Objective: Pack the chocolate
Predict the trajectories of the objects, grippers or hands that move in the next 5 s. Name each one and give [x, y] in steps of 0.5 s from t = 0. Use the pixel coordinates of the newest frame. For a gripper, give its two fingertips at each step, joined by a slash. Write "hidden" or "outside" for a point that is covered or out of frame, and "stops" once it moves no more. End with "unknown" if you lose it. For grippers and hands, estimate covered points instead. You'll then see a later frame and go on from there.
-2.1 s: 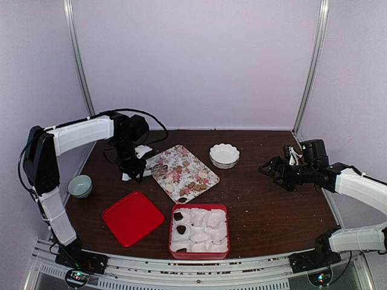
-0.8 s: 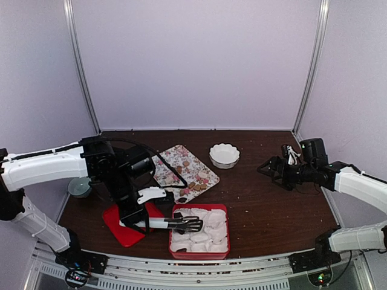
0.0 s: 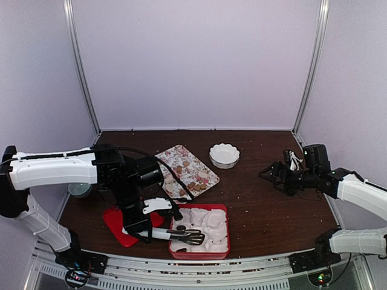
white-handled metal tongs: [164, 234] [167, 235] [167, 231] [154, 192] [146, 173] [148, 176] [149, 178] [149, 179] [148, 175] [149, 175] [162, 206]
white chocolate piece: [197, 238] [200, 242] [200, 249] stops
white chocolate piece: [169, 179] [169, 179] [169, 179] [169, 179] [169, 179] [169, 179] [169, 179] [168, 179] [168, 172] [172, 169] [190, 205]
robot's left gripper: [148, 237]/[149, 242] [150, 237]/[152, 244] [150, 233]/[152, 240] [141, 181]/[146, 186] [134, 180]/[140, 185] [138, 181]/[143, 185] [138, 183]/[143, 188] [138, 184]/[142, 188] [137, 182]/[141, 185] [133, 177]/[137, 181] [142, 212]/[144, 219]

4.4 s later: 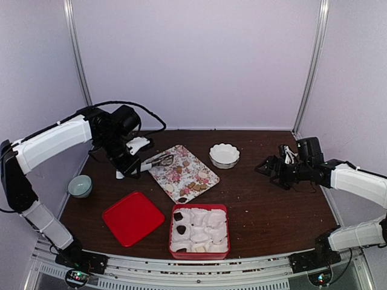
white-handled metal tongs: [146, 167] [161, 203] [167, 219] [169, 227] [169, 217] [169, 189] [147, 178] [145, 188] stops
white chocolate piece: [167, 161] [188, 201] [196, 220] [199, 231] [199, 232] [200, 235] stops
robot's left gripper: [135, 174]/[139, 178] [141, 207]/[143, 213] [152, 224]/[153, 231] [153, 227]/[154, 234] [153, 227]/[154, 235] [151, 195]/[154, 203] [130, 183]/[137, 190] [133, 191]/[139, 198] [136, 193]/[140, 197] [136, 191]/[141, 196] [134, 189]/[141, 196]

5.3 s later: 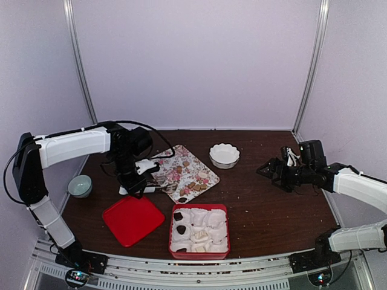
white-handled metal tongs: [149, 189] [149, 187] [148, 183] [149, 179] [161, 186] [169, 203] [170, 206] [172, 207] [172, 207] [172, 189] [154, 162]
oval white chocolate: [170, 188] [170, 186] [168, 182] [170, 176] [188, 182] [194, 201] [196, 204] [197, 205] [203, 214] stops
robot's left gripper: [134, 191]/[140, 198] [136, 189]/[141, 195] [135, 186]/[140, 192] [135, 183]/[140, 189] [145, 189]/[149, 196] [152, 206]/[155, 214] [156, 207]/[158, 215] [156, 208]/[158, 216] [155, 207]/[158, 217] [156, 194]/[159, 204] [138, 165]/[145, 171]

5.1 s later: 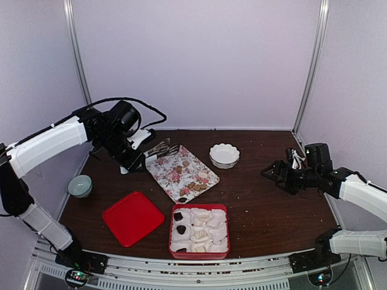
white-handled metal tongs: [151, 158] [161, 170] [161, 173] [160, 169] [167, 184] [175, 199] [183, 211] [187, 212] [168, 178] [158, 178] [157, 188]
caramel-brown chocolate piece: [179, 170] [179, 170] [179, 170] [175, 165] [189, 181] [203, 198] [213, 212] [217, 215] stops
robot's left gripper: [138, 165]/[145, 171] [147, 175]/[154, 180] [150, 179]/[156, 183] [150, 175]/[155, 178] [144, 175]/[148, 179] [157, 205]/[159, 212] [169, 214]/[170, 220] [171, 213]/[173, 221] [158, 185]/[162, 194] [144, 179]/[149, 186] [143, 193]/[148, 199]

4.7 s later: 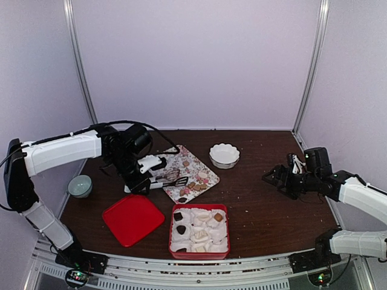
white-handled metal tongs: [157, 183] [157, 190] [157, 190] [157, 188] [156, 181] [160, 182] [167, 183] [167, 180] [166, 180] [176, 204] [186, 225]
caramel-brown chocolate piece: [191, 185] [191, 185] [191, 185] [191, 185] [191, 185] [191, 185] [191, 184] [189, 178] [192, 176] [206, 204] [215, 229]
round brown chocolate: [182, 192] [182, 192] [180, 190] [178, 187] [174, 188] [174, 188] [174, 188] [174, 188] [174, 188] [174, 188] hidden
robot's left gripper: [142, 187]/[147, 194] [144, 195]/[149, 202] [146, 194]/[150, 199] [146, 192]/[149, 197] [145, 185]/[148, 189] [149, 188]/[153, 194] [154, 188]/[158, 194] [156, 188]/[159, 192] [151, 179]/[154, 184] [162, 214]/[162, 221] [170, 224]/[171, 231]

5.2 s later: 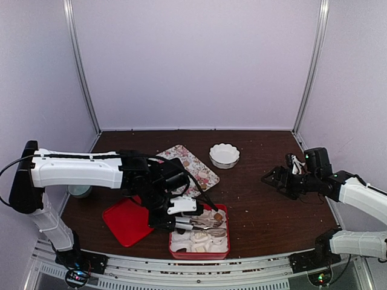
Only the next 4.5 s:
white-handled metal tongs: [188, 224] [176, 197] [168, 187] [167, 184] [169, 182] [171, 180] [175, 198] [179, 223] [182, 234] [186, 237]
caramel-brown chocolate piece: [197, 188] [197, 188] [197, 188] [197, 186] [197, 182] [197, 178] [204, 195] [212, 225] [215, 241] [219, 245]
robot's left gripper: [172, 222]/[172, 231] [163, 204]/[165, 212] [151, 184]/[155, 191] [156, 190]/[160, 197] [161, 189]/[165, 195] [161, 187]/[164, 192] [159, 191]/[162, 197] [163, 226]/[162, 234] [167, 231]/[166, 239] [171, 234]/[169, 242]

